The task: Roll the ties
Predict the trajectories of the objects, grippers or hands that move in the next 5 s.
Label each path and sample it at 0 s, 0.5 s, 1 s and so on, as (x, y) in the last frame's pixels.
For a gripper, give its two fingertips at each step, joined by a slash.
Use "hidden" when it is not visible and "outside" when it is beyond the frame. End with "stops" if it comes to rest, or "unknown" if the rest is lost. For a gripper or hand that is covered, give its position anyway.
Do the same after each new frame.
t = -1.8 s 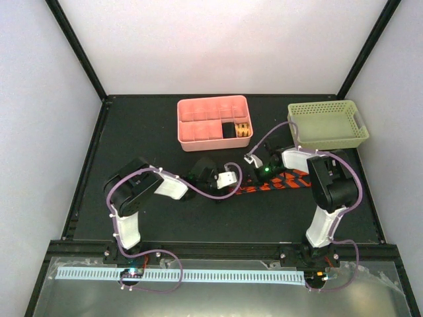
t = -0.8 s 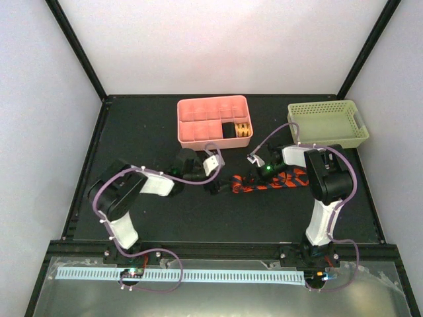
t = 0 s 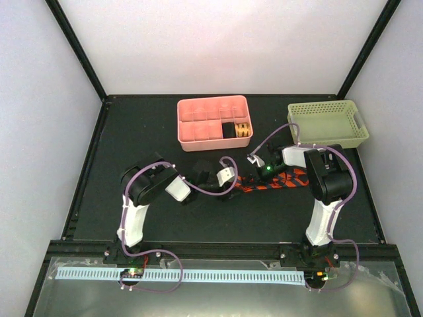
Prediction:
right gripper: (242, 179)/(245, 185) (243, 177)/(247, 186) (245, 176)/(249, 184) (244, 178)/(248, 185) (244, 180)/(247, 186) (244, 179)/(247, 185) (246, 176)/(251, 185) (245, 176)/(250, 184) (246, 178)/(249, 184) (247, 177)/(251, 184) (255, 171)/(260, 179)

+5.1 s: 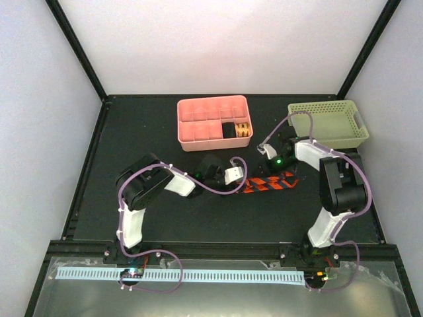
right gripper: (258, 168)/(263, 177) (280, 169)/(286, 177) (290, 170)/(295, 177) (291, 173)/(296, 178) (291, 175)/(295, 179) (286, 159)/(290, 164) (276, 144)/(281, 151) (257, 172)/(262, 180) (251, 178)/(256, 186) stops

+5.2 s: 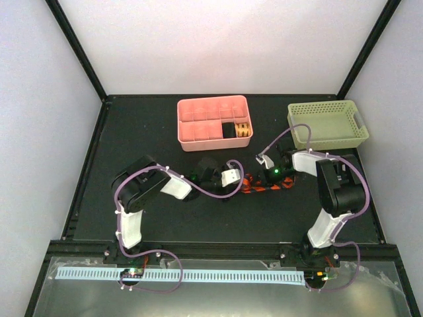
orange and navy striped tie: (264, 182) (262, 181) (259, 181) (256, 182) (256, 182) (256, 182) (256, 181) (255, 182) (254, 184) stops

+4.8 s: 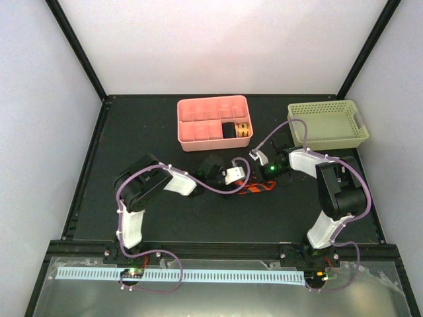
orange and navy striped tie: (253, 184) (247, 183) (239, 181) (240, 182) (242, 182) stops
left gripper: (244, 178)/(243, 191) (225, 176)/(226, 191) (223, 177)/(224, 191) (232, 180)/(230, 194) (236, 179)/(235, 191) (234, 180)/(233, 195) (235, 179)/(234, 193) (238, 180)/(237, 189) (240, 179)/(240, 189) stops
right gripper: (249, 178)/(251, 183) (241, 176)/(243, 182) (234, 175)/(236, 180) (236, 176)/(239, 182) (239, 175)/(242, 183) (239, 177)/(241, 182) (239, 176)/(242, 182) (242, 172)/(247, 180) (245, 174)/(249, 181) (246, 176)/(249, 181) (248, 175)/(251, 181)

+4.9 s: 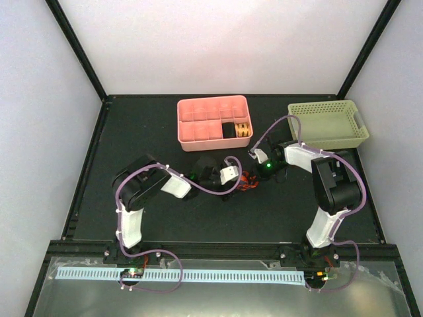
orange and navy striped tie: (245, 181) (244, 181) (243, 181) (242, 182) (241, 182) (241, 182) (240, 181) (239, 181) (240, 180) (241, 175) (238, 153)
left gripper: (241, 176)/(241, 192) (242, 177)/(242, 188) (242, 177)/(243, 187) (242, 178)/(243, 186) (242, 178)/(243, 186) (242, 178)/(243, 186) (242, 178)/(243, 186) (240, 177)/(240, 191) (244, 175)/(244, 190) (233, 173)/(235, 186) (213, 170)/(219, 178)
right gripper: (248, 175)/(251, 180) (248, 173)/(253, 181) (249, 169)/(254, 178) (247, 166)/(252, 177) (246, 169)/(251, 182) (246, 170)/(250, 182) (244, 172)/(248, 181) (243, 173)/(247, 180) (244, 174)/(247, 181) (244, 168)/(247, 175) (240, 147)/(244, 154)

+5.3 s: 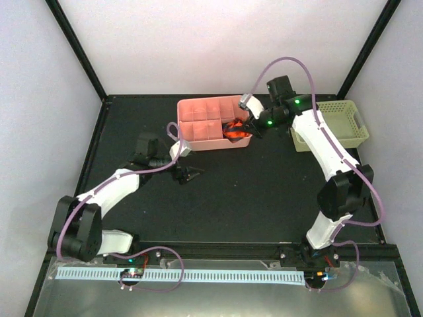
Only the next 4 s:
orange and navy striped tie: (235, 129) (221, 123) (214, 126) (215, 130) stops
left gripper: (198, 170)/(205, 171) (178, 141)/(186, 153) (161, 136)/(173, 147) (160, 136)/(170, 146) (160, 137)/(169, 147) (160, 137)/(168, 144) (160, 132)/(166, 133) (166, 122)/(170, 124) (184, 134)/(188, 136)
right gripper: (235, 125)/(239, 131) (222, 122)/(225, 127) (214, 125)/(217, 131) (214, 131)/(216, 137) (213, 131)/(215, 138) (213, 127)/(215, 135) (217, 118)/(221, 126) (241, 120)/(246, 130) (276, 139)/(282, 155)

